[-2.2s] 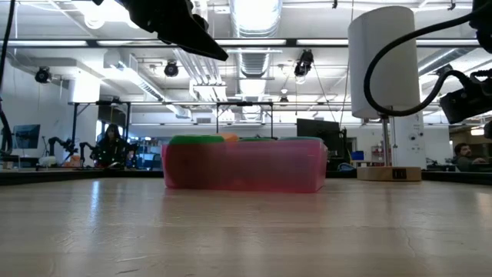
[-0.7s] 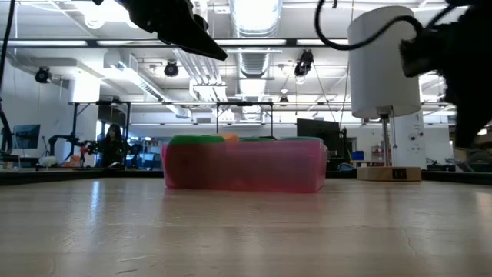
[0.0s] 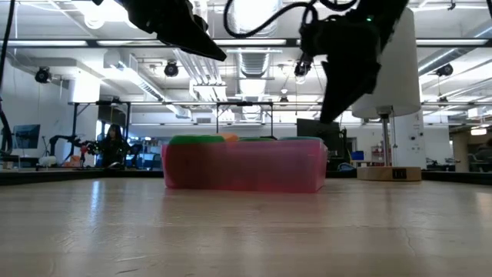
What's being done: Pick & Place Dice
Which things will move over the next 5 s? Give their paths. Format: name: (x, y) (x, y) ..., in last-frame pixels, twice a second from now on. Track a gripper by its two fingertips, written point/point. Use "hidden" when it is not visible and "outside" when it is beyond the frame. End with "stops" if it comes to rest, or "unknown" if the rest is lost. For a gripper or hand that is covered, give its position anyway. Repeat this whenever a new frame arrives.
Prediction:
robot's right gripper: (326, 122)/(328, 123) (305, 127)/(309, 128) (310, 135)/(316, 136) (311, 137)/(318, 139) (302, 139)/(310, 142) (307, 140)/(314, 146) (319, 118)/(323, 127) (305, 105)/(309, 114) (306, 131)/(307, 136) (308, 130)/(305, 137) (317, 145)/(312, 152)

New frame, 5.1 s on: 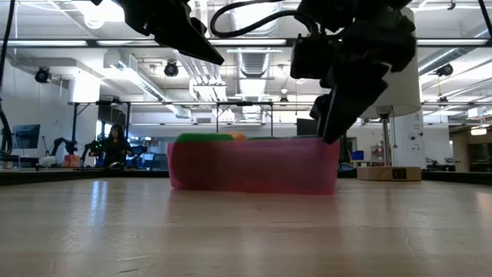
pink translucent plastic bin: (254, 165) (295, 165) (300, 165) stops
robot's left gripper: (222, 62)/(216, 58) (223, 62)/(215, 58) (219, 68)/(212, 66) (191, 96)/(190, 100) (195, 120)/(191, 123) (202, 148)/(199, 149) (199, 165)/(196, 167) (200, 167)/(198, 168) (202, 167)/(199, 169) (202, 170)/(196, 175) (204, 169)/(199, 171)
robot's right gripper: (326, 142)/(317, 153) (393, 153)/(375, 165) (385, 113)/(367, 128) (351, 61)/(342, 73) (348, 50)/(340, 61) (345, 49)/(337, 59) (345, 49)/(336, 59) (344, 48)/(336, 58) (344, 48)/(335, 58) (342, 45)/(333, 55) (341, 45)/(333, 55)

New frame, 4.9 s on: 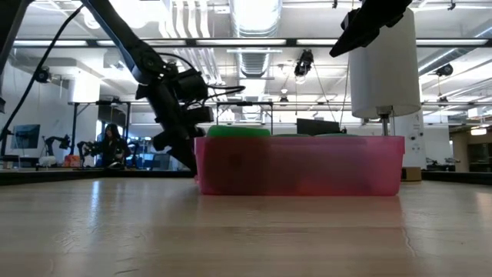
small red die: (198, 178) (198, 178) (198, 178) (195, 178) (211, 130) (244, 73) (264, 102) (279, 112) hidden hidden hidden
robot's left gripper: (204, 169)/(199, 172) (205, 180)/(201, 182) (200, 181)/(197, 182) (197, 182)/(196, 183) (209, 132)/(208, 132) (243, 78)/(242, 76) (264, 99)/(263, 97) (282, 111)/(280, 107) (271, 101)/(267, 95) (237, 88)/(236, 84) (232, 90)/(232, 87)
robot's right gripper: (341, 45)/(333, 55) (341, 44)/(332, 54) (340, 43)/(331, 53) (339, 42)/(331, 52) (338, 41)/(330, 52) (331, 50)/(323, 59) (302, 72)/(291, 74) (298, 96)/(285, 95) (303, 79)/(288, 80) (302, 106)/(303, 106) (306, 142)/(308, 139)

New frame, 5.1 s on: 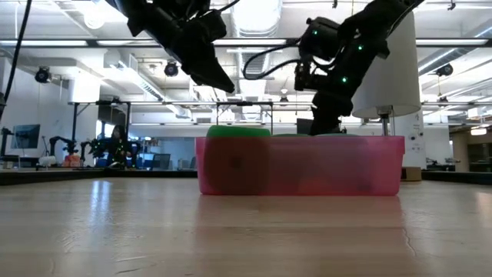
pink translucent plastic bin: (300, 165) (288, 165) (270, 165) (261, 165) stops
robot's right gripper: (308, 144)/(309, 142) (312, 150)/(310, 148) (315, 146)/(307, 145) (314, 138)/(303, 137) (305, 150)/(304, 150) (307, 180)/(309, 179) (307, 183)/(308, 182) (307, 183)/(308, 183) (305, 183)/(305, 182) (292, 129)/(292, 129) (304, 92)/(301, 93)

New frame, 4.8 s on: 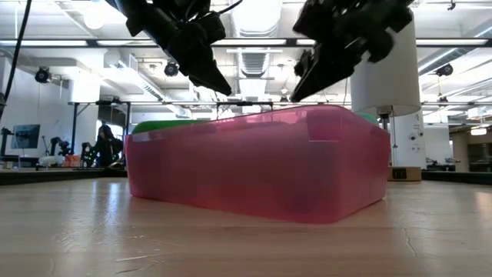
pink translucent plastic bin: (261, 165) (261, 165) (261, 165) (261, 165) (261, 165) (261, 165) (261, 165) (257, 165) (267, 165) (274, 165) (274, 165)
robot's left gripper: (230, 93)/(229, 90) (230, 89)/(228, 86) (231, 87)/(228, 83) (229, 89)/(226, 85) (223, 93)/(220, 90) (223, 94)/(220, 90) (222, 93)/(219, 89) (192, 63)/(187, 57) (178, 50)/(172, 43) (178, 49)/(172, 43) (151, 25)/(148, 23)
robot's right gripper: (294, 100)/(293, 101) (302, 87)/(297, 89) (301, 90)/(288, 96) (313, 108)/(297, 115) (328, 70)/(311, 81) (352, 80)/(334, 91) (334, 123)/(328, 126) (319, 142)/(316, 143) (310, 142)/(309, 142) (307, 119)/(305, 119) (323, 25)/(323, 25)

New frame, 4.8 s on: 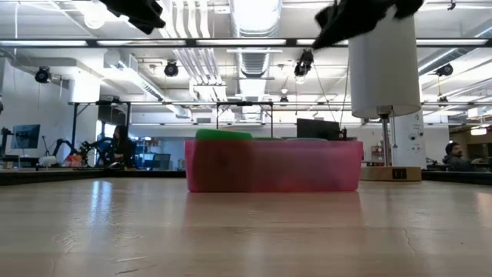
robot's left gripper: (166, 30)/(161, 26) (132, 13)/(129, 11) outside outside outside (113, 21)/(110, 19) (124, 65)/(122, 64) stops
robot's right gripper: (313, 57)/(312, 58) (340, 7)/(340, 7) (372, 4)/(372, 4) outside outside (405, 27)/(405, 27) (397, 63)/(397, 63) stops

